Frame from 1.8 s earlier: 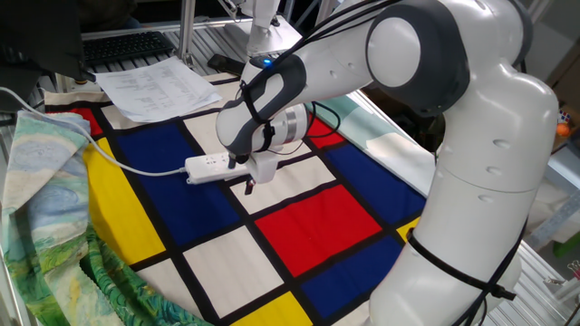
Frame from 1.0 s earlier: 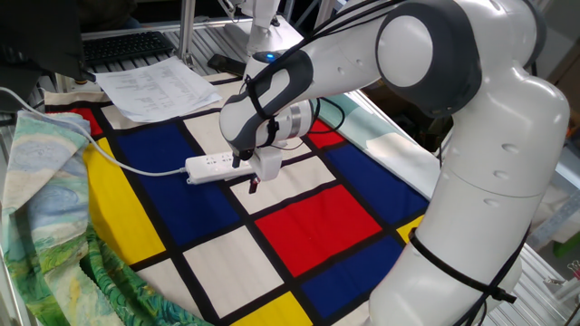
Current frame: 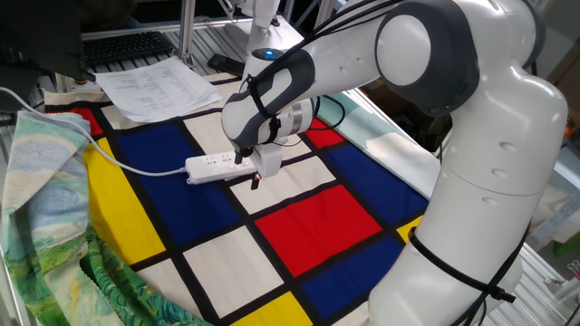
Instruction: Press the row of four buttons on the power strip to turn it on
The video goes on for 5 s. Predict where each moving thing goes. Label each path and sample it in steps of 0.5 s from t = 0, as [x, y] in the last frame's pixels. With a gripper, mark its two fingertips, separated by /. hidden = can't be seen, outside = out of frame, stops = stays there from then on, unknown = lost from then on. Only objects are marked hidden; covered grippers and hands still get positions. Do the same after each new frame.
robot gripper: [237, 164]/[254, 189] [238, 164]/[254, 189] [238, 163]/[254, 188] [239, 163]/[253, 189] [241, 163]/[252, 190] [243, 167]/[256, 193] [251, 168]/[266, 194] stops

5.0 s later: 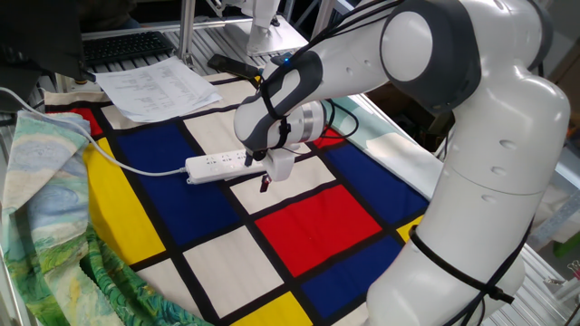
robot gripper: [247, 166]/[263, 192] [246, 165]/[261, 191] [245, 166]/[260, 192] [245, 166]/[260, 192] [247, 166]/[262, 192] [252, 164]/[268, 189] [254, 162]/[269, 189] [258, 160]/[273, 187] [260, 160]/[276, 186] stops

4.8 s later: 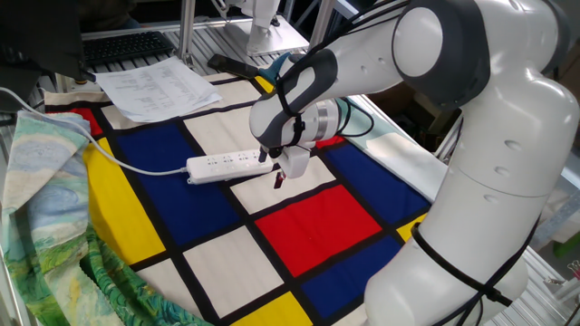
robot gripper: [261, 162]/[276, 188] [262, 163]/[278, 188] [261, 164]/[277, 190] [261, 164]/[275, 191] [262, 163]/[277, 190] [261, 162]/[279, 188] [260, 162]/[280, 187] [257, 162]/[282, 185] [254, 161]/[284, 182] [252, 162]/[286, 178] [251, 163]/[288, 174]

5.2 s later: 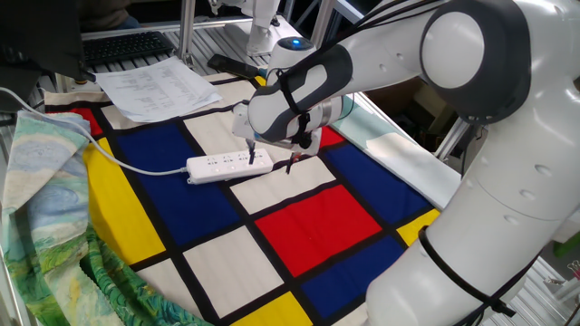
robot gripper: [250, 164]/[288, 173] [250, 167]/[289, 168] [250, 166]/[288, 166] [249, 164]/[287, 165] [248, 164]/[286, 165] [248, 164]/[286, 165] [247, 161]/[285, 166] [247, 161]/[285, 165] [254, 157]/[292, 157] [261, 152]/[299, 150] [265, 150]/[303, 147]

